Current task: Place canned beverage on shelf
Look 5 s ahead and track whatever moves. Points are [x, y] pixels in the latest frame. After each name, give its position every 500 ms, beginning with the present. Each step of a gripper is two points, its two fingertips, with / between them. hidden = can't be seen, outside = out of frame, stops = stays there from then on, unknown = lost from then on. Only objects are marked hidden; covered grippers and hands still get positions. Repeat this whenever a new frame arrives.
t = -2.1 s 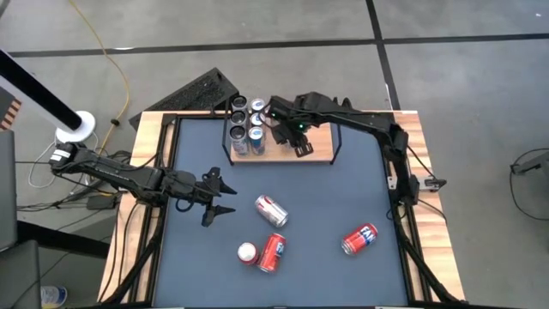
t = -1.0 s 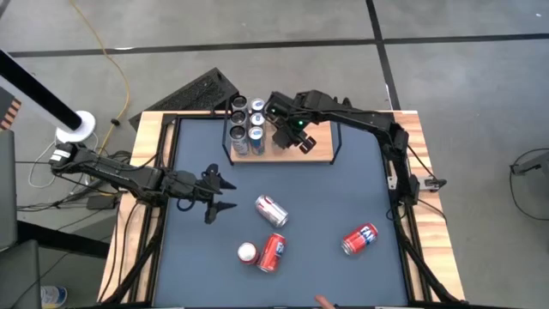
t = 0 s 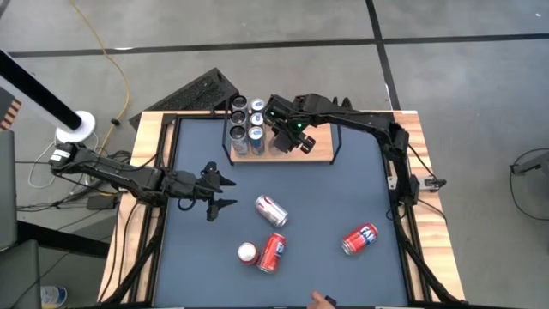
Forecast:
silver Diet Coke can: [276, 141] [274, 136] [276, 139] [281, 145] [286, 150] [287, 150] [287, 150] [285, 148] stops
robot's right gripper: [286, 144]/[277, 137] [283, 139]/[273, 128] [285, 140]/[277, 128] [287, 145]/[280, 132] [288, 138]/[283, 124] [305, 160]/[306, 156] [289, 166]/[289, 166] [293, 158]/[293, 158] [293, 146]/[293, 146] [293, 157]/[293, 157] [286, 158]/[286, 158]

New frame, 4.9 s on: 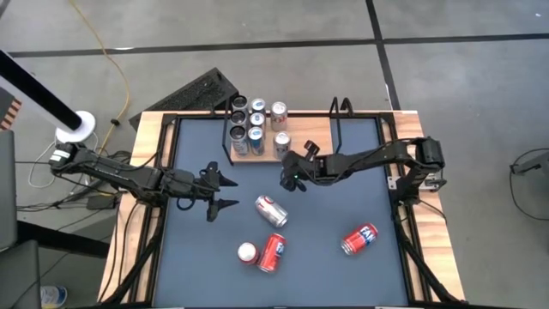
silver Diet Coke can: [282, 145] [282, 145] [282, 141] [281, 135] [279, 133] stops
robot's right gripper: [287, 159]/[287, 159] [282, 158]/[282, 158] [282, 148]/[282, 148] [281, 143]/[281, 143] [295, 136]/[295, 136] [289, 131]/[289, 131] [294, 139]/[294, 139] [276, 149]/[276, 149] [277, 142]/[277, 142] [276, 145]/[276, 145] [273, 145]/[273, 145]

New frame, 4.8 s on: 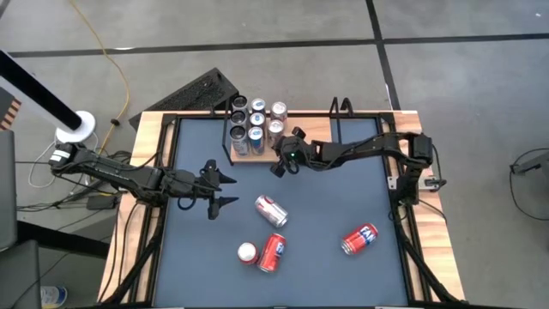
robot's left gripper: [237, 183]/[239, 198] [237, 182]/[239, 198] [237, 182]/[239, 198] [237, 182]/[239, 197] [237, 182]/[239, 197] [237, 182]/[239, 197] [237, 182]/[239, 197] [237, 182]/[239, 197] [237, 183]/[239, 198] [240, 190]/[238, 206] [248, 193]/[242, 209]
robot's right gripper: [273, 147]/[273, 147] [274, 143]/[274, 143] [280, 142]/[280, 142] [275, 143]/[275, 143] [274, 140]/[274, 140] [277, 139]/[277, 139] [277, 142]/[277, 142] [275, 137]/[275, 137] [276, 149]/[276, 149] [299, 189]/[300, 185] [306, 216]/[308, 200]

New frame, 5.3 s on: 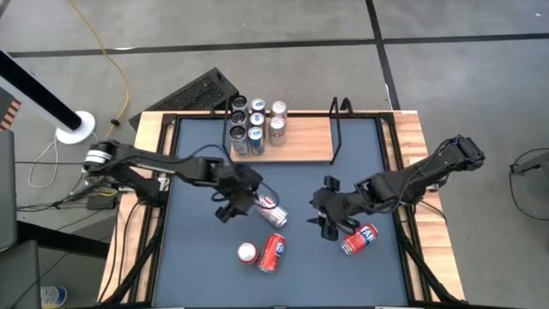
silver Diet Coke can: [272, 211] [274, 210] [275, 211] [276, 211] [274, 211] [266, 205] [260, 193] [254, 187] [248, 190] [252, 194] [261, 200]
robot's left gripper: [258, 200]/[248, 214] [267, 200]/[256, 212] [268, 201]/[256, 213] [268, 203]/[256, 214] [267, 195]/[256, 206] [266, 194]/[254, 202] [267, 192]/[253, 195] [259, 183]/[244, 180] [256, 189]/[241, 184] [263, 193]/[246, 190] [272, 203]/[257, 204]
robot's right gripper: [308, 220]/[309, 204] [312, 224]/[314, 208] [312, 224]/[314, 208] [312, 224]/[314, 208] [312, 224]/[314, 209] [313, 228]/[315, 212] [313, 232]/[315, 216] [313, 236]/[315, 220] stops

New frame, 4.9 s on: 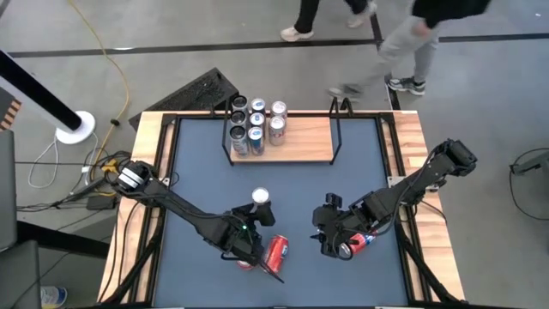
silver Diet Coke can: [261, 200] [261, 200] [261, 200] [261, 200] [262, 200] [266, 201] [273, 204] [272, 205] hidden hidden [272, 205]
robot's left gripper: [271, 202]/[256, 203] [262, 202]/[250, 214] [233, 186]/[231, 209] [234, 180]/[236, 200] [240, 180]/[244, 195] [255, 194]/[257, 207] [266, 207]/[264, 220] [264, 208]/[263, 221] [249, 203]/[249, 216] [238, 200]/[237, 214] [238, 199]/[237, 213]
robot's right gripper: [311, 237]/[313, 221] [305, 235]/[306, 219] [284, 214]/[287, 198] [267, 207]/[271, 192] [273, 211]/[277, 195] [276, 214]/[281, 198] [281, 205]/[288, 191] [277, 213]/[280, 197] [266, 214]/[269, 199] [270, 202]/[274, 187] [276, 208]/[281, 194]

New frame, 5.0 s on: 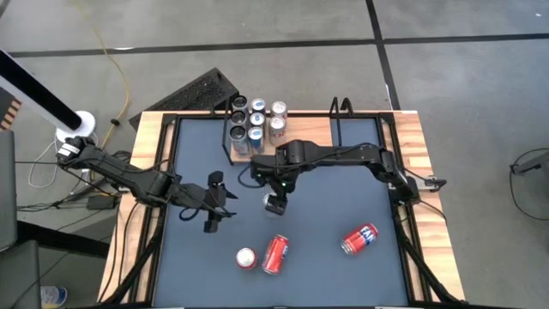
robot's right gripper: [276, 208]/[281, 194] [266, 198]/[268, 182] [258, 194]/[259, 178] [272, 192]/[274, 177] [266, 203]/[269, 182] [266, 209]/[274, 190] [266, 209]/[276, 191] [266, 208]/[277, 191] [268, 209]/[275, 195] [285, 210]/[286, 194] [289, 195]/[283, 180]

